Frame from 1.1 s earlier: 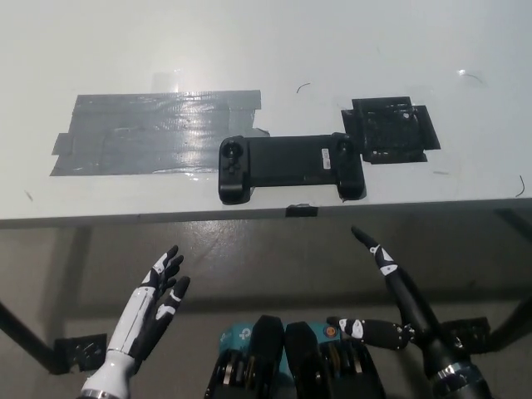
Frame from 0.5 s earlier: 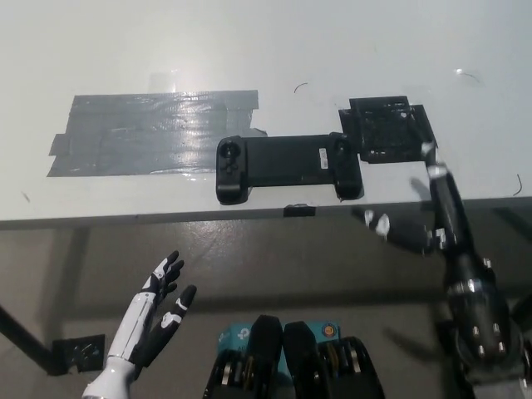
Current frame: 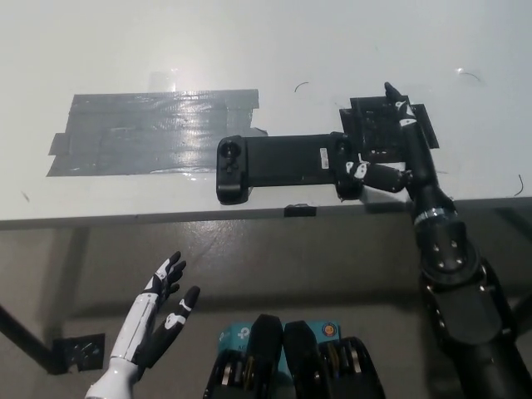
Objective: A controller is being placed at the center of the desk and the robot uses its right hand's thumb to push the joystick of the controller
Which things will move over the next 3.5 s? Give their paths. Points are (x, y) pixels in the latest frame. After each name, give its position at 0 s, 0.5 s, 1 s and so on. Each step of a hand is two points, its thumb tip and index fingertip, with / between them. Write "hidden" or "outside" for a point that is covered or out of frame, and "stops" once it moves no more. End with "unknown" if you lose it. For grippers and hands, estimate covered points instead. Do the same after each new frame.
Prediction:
left robot hand: (196, 288)/(179, 253) (199, 286)/(180, 249) (200, 282)/(180, 245) (201, 280)/(180, 243) (201, 279)/(180, 242) (199, 276)/(180, 238) (199, 274)/(179, 236) (199, 271)/(179, 231)
right robot hand: (338, 166)/(387, 84) (327, 152)/(377, 86) (340, 139)/(382, 94) (345, 138)/(389, 86) (343, 163)/(404, 84) (337, 258)/(391, 176) (331, 290)/(372, 203) (327, 289)/(364, 201)

